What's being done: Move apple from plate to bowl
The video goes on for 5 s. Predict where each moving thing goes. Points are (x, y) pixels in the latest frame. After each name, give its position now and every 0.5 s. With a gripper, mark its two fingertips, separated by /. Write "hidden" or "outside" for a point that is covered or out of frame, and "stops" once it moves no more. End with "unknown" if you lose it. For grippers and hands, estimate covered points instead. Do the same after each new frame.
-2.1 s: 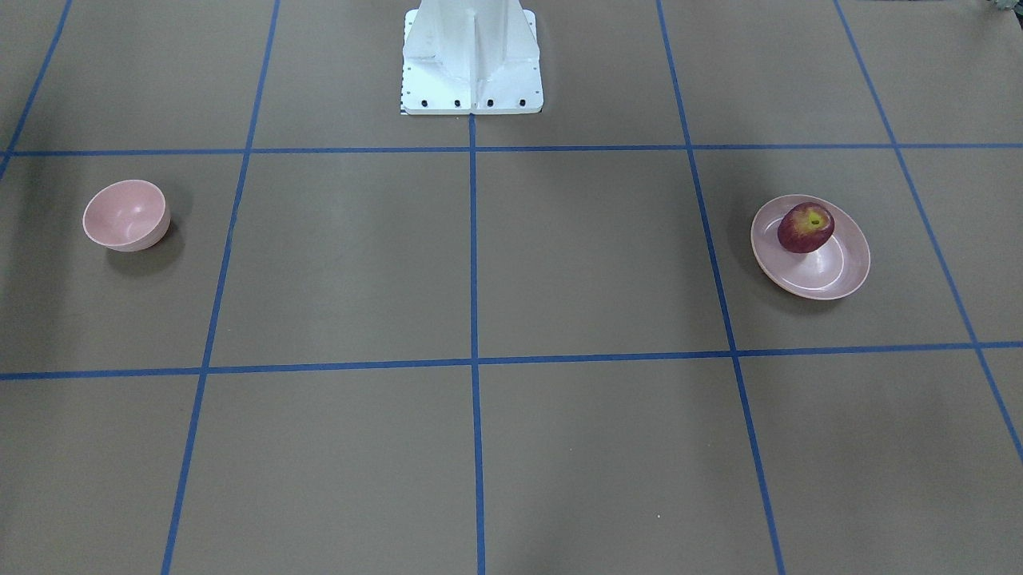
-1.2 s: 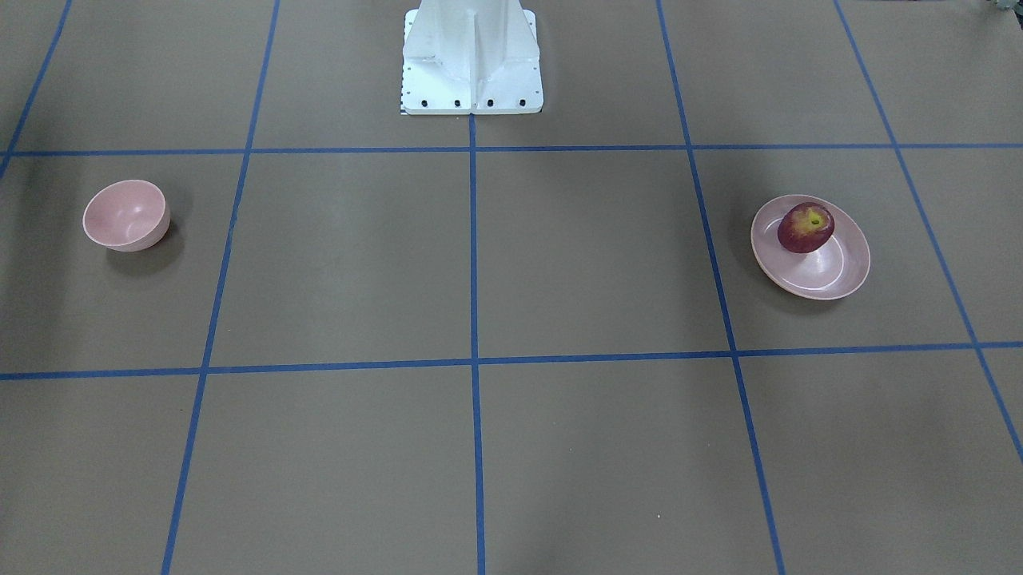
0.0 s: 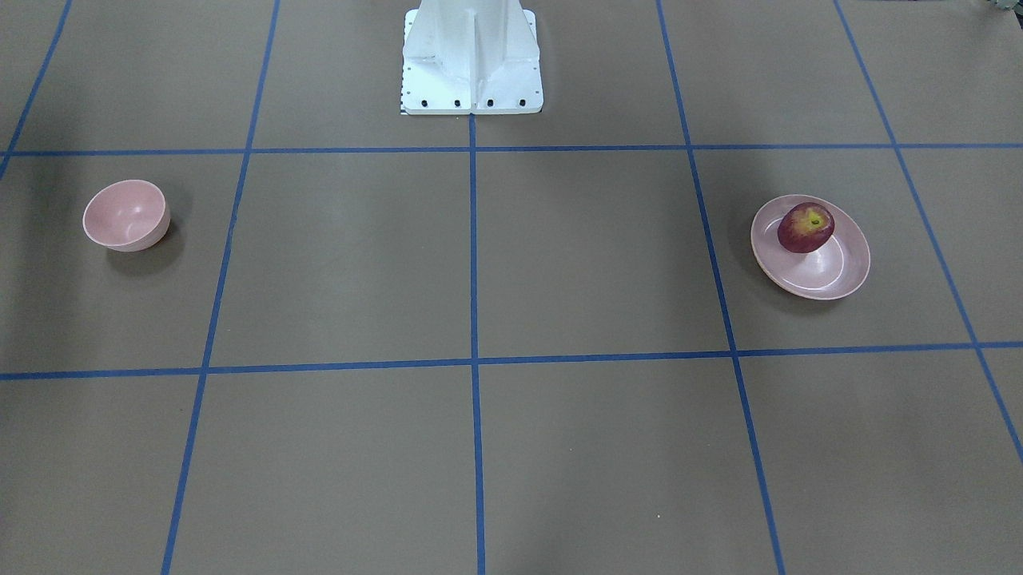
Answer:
small pink bowl: (126, 216) (126, 216) (126, 216) (126, 216) (126, 216) (130, 209) (135, 201) (141, 206) (147, 211) (153, 215) (160, 220)
robot's left gripper: outside outside outside/(977, 258) outside/(963, 260) (943, 254)/(884, 253) (925, 252)/(867, 250) (901, 250)/(844, 247) (875, 243)/(820, 240) (857, 240)/(803, 235) (848, 239)/(794, 233) (846, 239)/(793, 235)
robot's right gripper: outside outside (46, 206)/outside (104, 197)/(54, 215) (118, 202)/(69, 218) (116, 209)/(92, 217) (112, 211)/(110, 212) (119, 216)/(117, 216) (127, 222)/(126, 223) (134, 224)/(132, 225) (140, 229)/(138, 229)

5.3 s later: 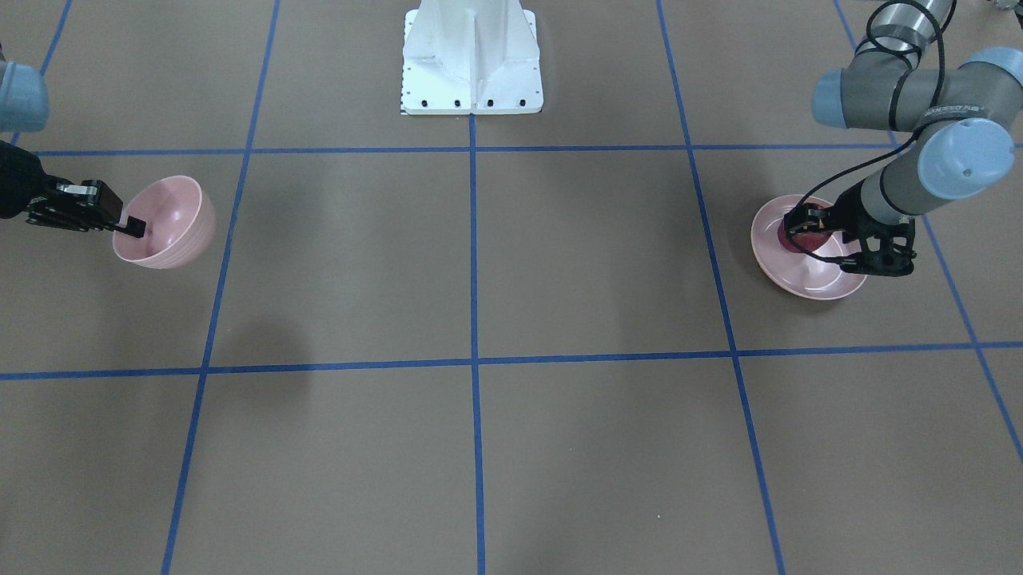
small pink bowl: (163, 222) (173, 223) (184, 223) (233, 233) (320, 253) (408, 272) (460, 291) (471, 308) (475, 311) stops
red apple: (806, 227) (807, 225) (808, 223) (806, 222) (799, 221) (793, 221) (781, 217) (762, 211) (734, 212) (704, 216) (658, 229)
robot's left gripper: (841, 238)/(789, 233) (834, 233)/(782, 228) (832, 228)/(785, 224) (834, 209)/(791, 205) (846, 209)/(801, 207) (828, 217)/(782, 216) (799, 216)/(752, 217) (778, 203)/(730, 206) (777, 204)/(729, 207) (767, 203)/(719, 207) (674, 226)/(624, 233)
robot's right gripper: (150, 234)/(148, 234) (162, 236)/(160, 236) (165, 235)/(163, 236) (185, 228)/(183, 228) (285, 240)/(283, 240) (389, 258)/(386, 259) (434, 296)/(432, 296) (442, 313)/(439, 313) (461, 311)/(433, 311) (460, 302)/(400, 304) (348, 316)/(285, 322)

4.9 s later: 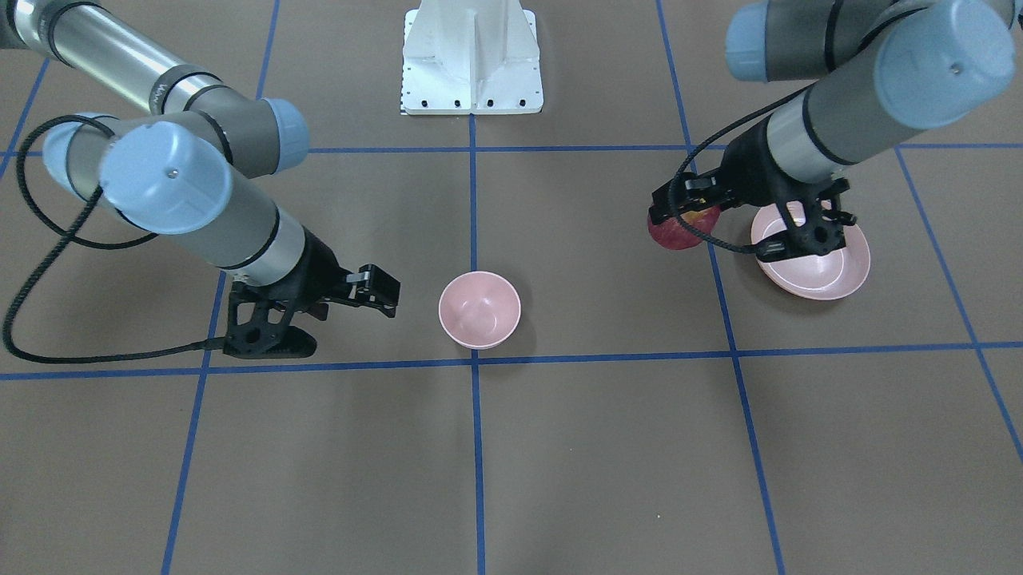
red apple: (683, 219) (598, 253) (513, 286) (484, 302) (480, 306) stops
robot's left gripper: (705, 211)/(656, 217) (597, 273)/(546, 284) (528, 280)/(478, 292) (505, 282)/(457, 293) (503, 297)/(456, 308) (502, 301)/(452, 310) (518, 302)/(459, 308) (651, 291)/(585, 288) (917, 275)/(842, 268) outside/(993, 237) outside
robot's right gripper: (389, 310)/(327, 314) (248, 331)/(183, 338) (164, 344)/(97, 349) (147, 345)/(80, 347) (145, 346)/(77, 347) (136, 347)/(68, 348) (123, 351)/(54, 352) (91, 350)/(24, 347) outside outside outside

